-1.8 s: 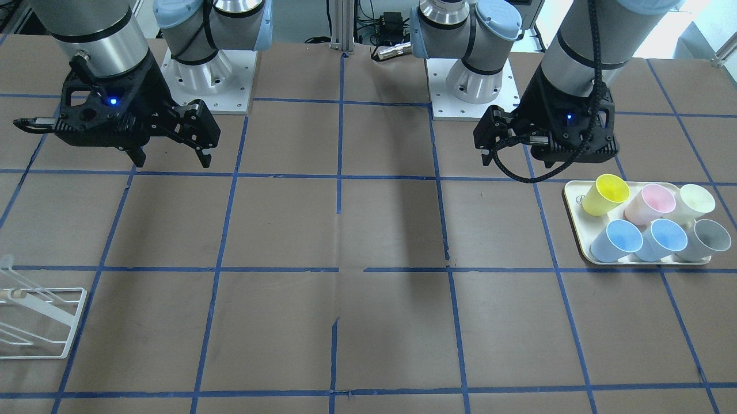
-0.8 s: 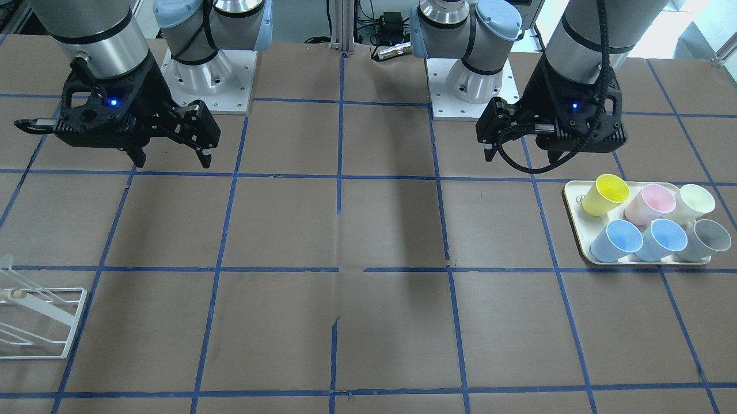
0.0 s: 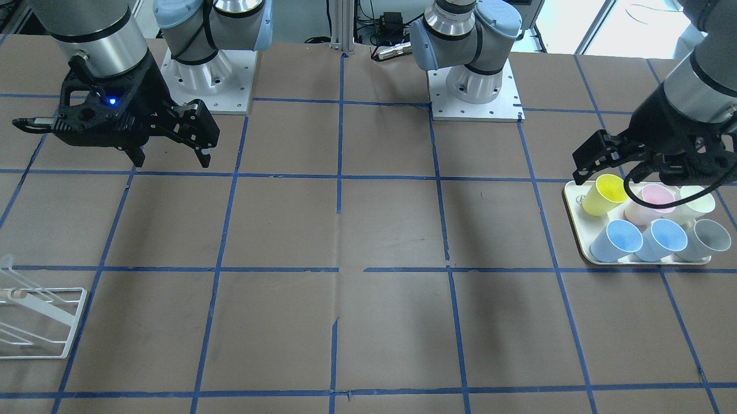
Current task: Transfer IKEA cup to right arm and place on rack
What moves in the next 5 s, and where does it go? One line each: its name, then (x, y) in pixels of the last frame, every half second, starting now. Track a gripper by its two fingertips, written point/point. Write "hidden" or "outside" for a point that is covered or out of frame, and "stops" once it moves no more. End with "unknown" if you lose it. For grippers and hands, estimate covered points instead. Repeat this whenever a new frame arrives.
light blue plastic cup: (616, 240) (616, 240) (616, 240) (616, 240) (616, 240) (616, 240) (615, 240) (614, 240) (606, 242) (588, 246) (570, 250)
robot's left gripper: (631, 179)/(579, 181) (674, 190)/(626, 189) (705, 219)/(657, 211) (693, 237)/(648, 221) (676, 246)/(635, 227) (667, 257)/(629, 237) (660, 259)/(624, 240) (650, 257)/(622, 241) (633, 248)/(630, 246) (634, 240)/(633, 240) (617, 251)/(616, 251)

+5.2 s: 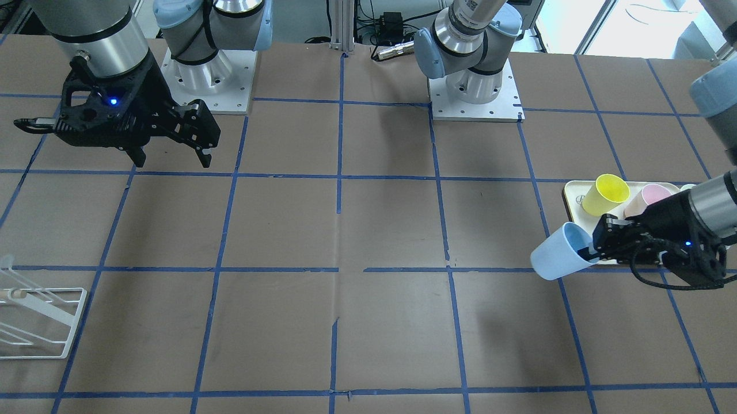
light blue plastic cup: (562, 252) (467, 223) (374, 194) (351, 182) (329, 169) (307, 157) (295, 152) (284, 148) (274, 143) stops
robot's left gripper: (578, 258)/(577, 257) (456, 239)/(455, 239) (387, 198)/(387, 198) (348, 175)/(348, 175) (335, 163)/(335, 163) (319, 159)/(319, 159) (305, 155)/(305, 155) (289, 144)/(289, 144) stops
robot's right gripper: (205, 163)/(145, 162) (205, 164)/(144, 163) (204, 164)/(144, 163) (200, 158)/(144, 159) (189, 125)/(148, 136) (179, 103)/(158, 134) (198, 92)/(189, 120) (212, 105)/(214, 133) (210, 120)/(220, 152) (220, 133)/(229, 162) (245, 135)/(250, 161)

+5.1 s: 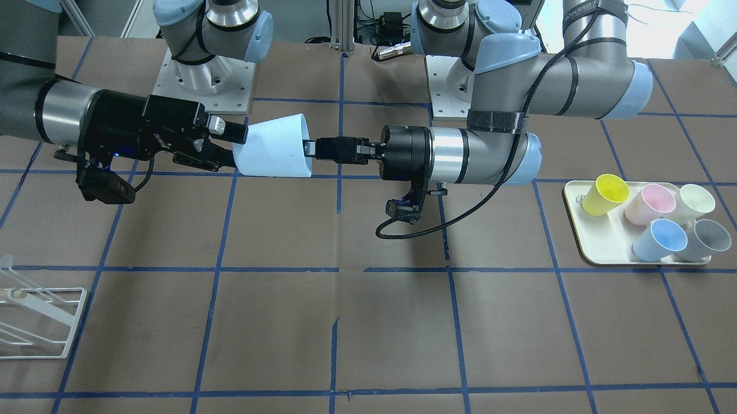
light blue plastic cup: (273, 147) (274, 147) (274, 147) (272, 148) (271, 148) (238, 153) (169, 174) (55, 220) (11, 243) (1, 254) (7, 256)
robot's left gripper: (285, 148)/(285, 148) (285, 148)/(285, 148) (285, 147)/(285, 147) (286, 150)/(285, 150) (299, 149)/(294, 148) (328, 154)/(322, 158) (406, 170)/(397, 179) (502, 170)/(474, 176) (542, 149)/(494, 158) (519, 143)/(469, 157) (511, 160)/(460, 164)
robot's right gripper: (248, 136)/(253, 161) (254, 138)/(258, 161) (257, 142)/(260, 159) (252, 142)/(255, 160) (251, 142)/(254, 159) (229, 140)/(230, 159) (167, 159)/(144, 173) (45, 201)/outside outside outside outside

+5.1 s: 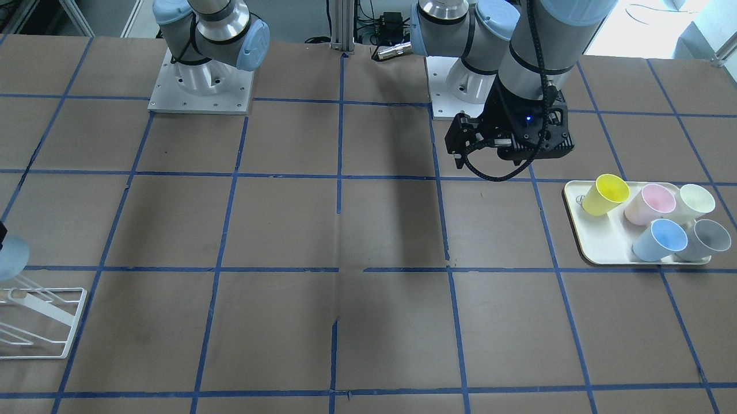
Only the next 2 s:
light blue plastic cup: (8, 256) (15, 262) (22, 268) stops
robot's left gripper: (513, 162)/(461, 165) (535, 168)/(482, 168) (534, 165)/(482, 165) (533, 165)/(481, 165) (533, 158)/(480, 158)
robot's right gripper: outside outside outside outside (109, 178)/(37, 175)

